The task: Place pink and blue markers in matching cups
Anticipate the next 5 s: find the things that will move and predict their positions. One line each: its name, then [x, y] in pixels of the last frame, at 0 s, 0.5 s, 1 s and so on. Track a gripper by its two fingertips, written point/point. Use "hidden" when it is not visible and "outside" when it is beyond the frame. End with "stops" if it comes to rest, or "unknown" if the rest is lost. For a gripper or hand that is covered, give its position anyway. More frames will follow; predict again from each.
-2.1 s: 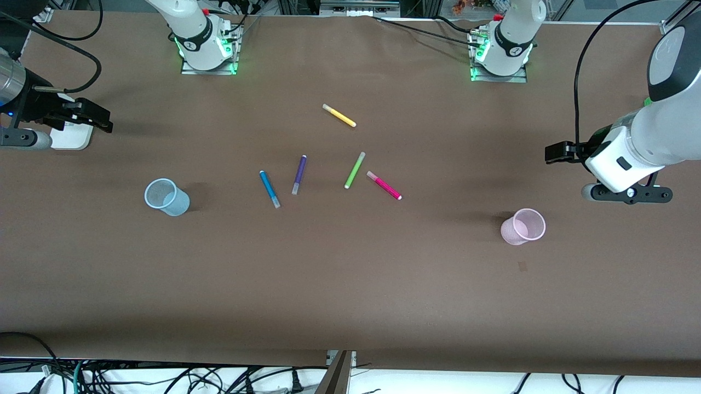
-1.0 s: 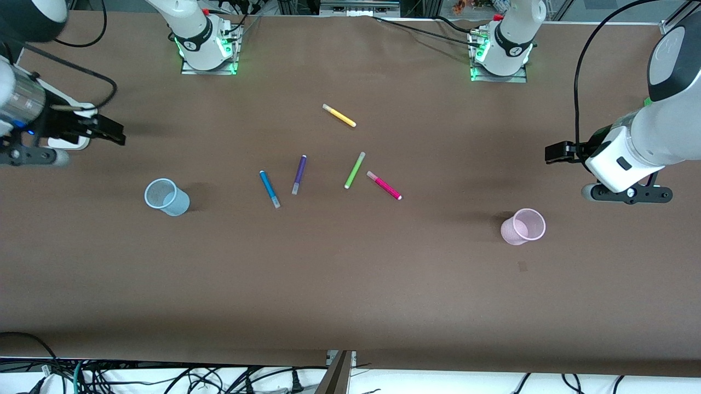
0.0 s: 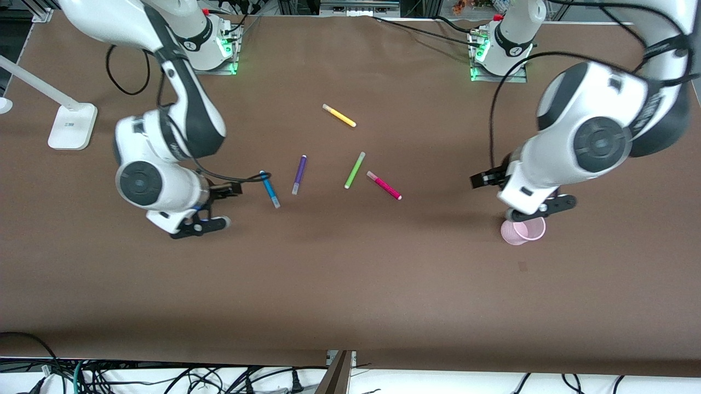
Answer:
blue marker: [269, 188] [269, 188] hidden hidden hidden hidden [186, 202] [171, 197] [161, 194] [163, 196] [166, 198]
pink marker: [384, 185] [384, 185] [384, 185] [384, 185] [384, 185] [384, 185] [392, 189] [418, 200] [451, 210] [505, 216] [522, 218]
robot's left gripper: [481, 181]/[517, 171] [431, 197]/[459, 180] [396, 204]/[417, 182] [384, 204]/[402, 183] [382, 202]/[397, 180] [383, 193]/[390, 183] [386, 192]/[389, 188] [409, 209]/[411, 204] [458, 218]/[461, 213] [509, 223]/[510, 217] [523, 225]/[524, 220]
robot's right gripper: [200, 200]/[233, 193] [240, 213]/[269, 205] [254, 208]/[281, 199] [264, 205]/[278, 200] [266, 213]/[271, 211] [215, 216]/[219, 212] [182, 202]/[184, 196] [173, 196]/[172, 189] [164, 192]/[164, 186] [163, 191]/[162, 181] [145, 203]/[146, 170]

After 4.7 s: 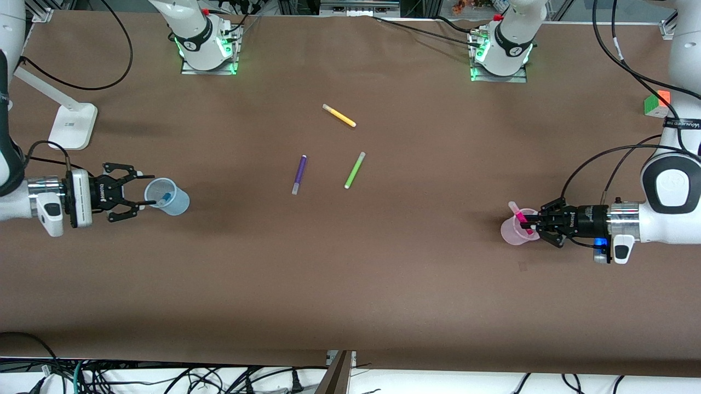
robot's left gripper: [521, 224]/[522, 219] [523, 225]/[524, 220] [525, 225]/[525, 220] [526, 227]/[527, 216] [530, 234]/[532, 210] [533, 233]/[536, 211] [547, 219]/[565, 203] [541, 174]/[582, 169] [547, 158]/[590, 153] [546, 158]/[590, 153] [535, 158]/[579, 153]
robot's right gripper: [155, 201]/[154, 178] [132, 202]/[139, 173] [130, 197]/[154, 183] [124, 192]/[158, 184] [51, 146]/[96, 140] [51, 128]/[95, 124] [50, 119]/[94, 117] [57, 113]/[101, 110] stops

